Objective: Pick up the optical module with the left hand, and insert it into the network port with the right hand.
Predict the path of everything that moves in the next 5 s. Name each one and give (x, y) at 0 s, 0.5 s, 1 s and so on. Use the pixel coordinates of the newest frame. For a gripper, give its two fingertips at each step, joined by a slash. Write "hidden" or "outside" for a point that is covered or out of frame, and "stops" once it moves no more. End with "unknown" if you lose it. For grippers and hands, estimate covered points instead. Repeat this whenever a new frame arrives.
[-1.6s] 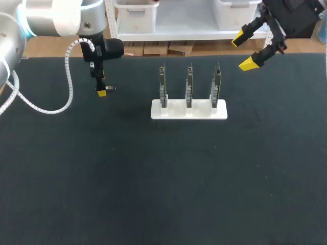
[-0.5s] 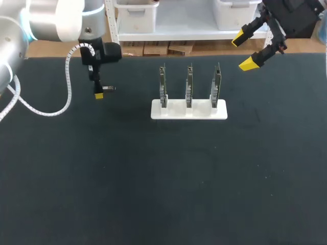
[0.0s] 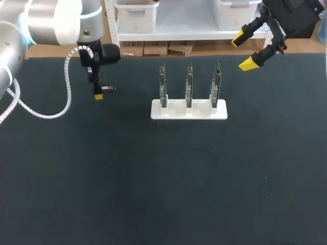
small metal optical module: (106, 88) (106, 88) (106, 88) (106, 88) (106, 88) (106, 86) (107, 85) (106, 76) (104, 65) (102, 63) (104, 62)
robot's left gripper: (97, 81)/(99, 98) (98, 80)/(100, 96) (97, 79)/(99, 96) (98, 79)/(100, 96) (99, 83)/(100, 94) (99, 88)/(99, 90) (99, 88)/(100, 90) (99, 81)/(98, 83) (98, 67)/(97, 69) (94, 67)/(94, 70) (94, 68)/(94, 70)

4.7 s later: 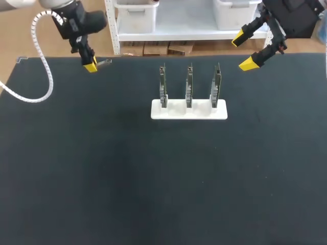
small metal optical module: (102, 64) (105, 61) (107, 58) (123, 58) (131, 58) (131, 53) (134, 46) (137, 39) (150, 47) (164, 57) (177, 56)
robot's left gripper: (94, 67)/(94, 70) (94, 68)/(94, 70) (101, 61)/(100, 63) (112, 62)/(111, 66) (124, 61)/(124, 64) (123, 61)/(122, 65) (123, 61)/(122, 65) (131, 44)/(131, 48) (145, 56)/(145, 60) (160, 66)/(160, 70) (176, 62)/(176, 67)

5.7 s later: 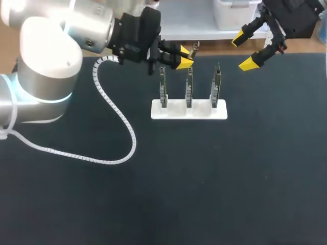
small metal optical module: (193, 52) (199, 49) (202, 48) (212, 51) (213, 52) (221, 51) (227, 51) (226, 51) (226, 52) (229, 52) (230, 52)
robot's left gripper: (191, 58)/(191, 62) (197, 56)/(197, 60) (199, 54)/(199, 58) (209, 57)/(209, 61) (212, 59)/(212, 63) (222, 59)/(222, 63) (225, 56)/(225, 60) (223, 59)/(224, 63) (227, 57)/(228, 60) (230, 57)/(231, 61) (230, 60)/(230, 63)

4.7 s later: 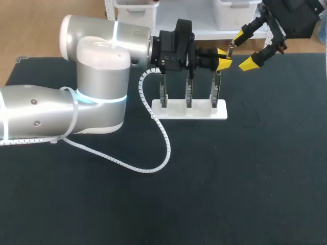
robot's right gripper: (241, 66)/(235, 44) (241, 66)/(235, 44) (242, 66)/(235, 44) (240, 54)/(232, 30) (242, 63)/(233, 36) (236, 63)/(227, 38) (235, 63)/(226, 37) (235, 60)/(227, 34) (234, 60)/(227, 34) (234, 60)/(227, 34) (233, 55)/(228, 38)

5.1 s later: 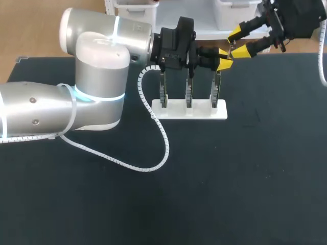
small metal optical module: (231, 52) (231, 54) (231, 55) (231, 55) (231, 55) (231, 55) (231, 55) (231, 56) (230, 59) (229, 64) (228, 66)
robot's left gripper: (230, 59)/(230, 62) (230, 60)/(231, 63) (230, 60)/(231, 63) (229, 51)/(231, 71) (227, 49)/(230, 74) (217, 41)/(219, 65) (203, 40)/(205, 63) stops
robot's right gripper: (232, 53)/(229, 40) (231, 48)/(230, 44) (231, 47)/(230, 44) (231, 48)/(230, 44) (231, 48)/(230, 44) (231, 48)/(230, 44) (231, 48)/(230, 44) (231, 48)/(230, 44) (231, 54)/(229, 51) (229, 58)/(228, 54) (227, 58)/(226, 55)

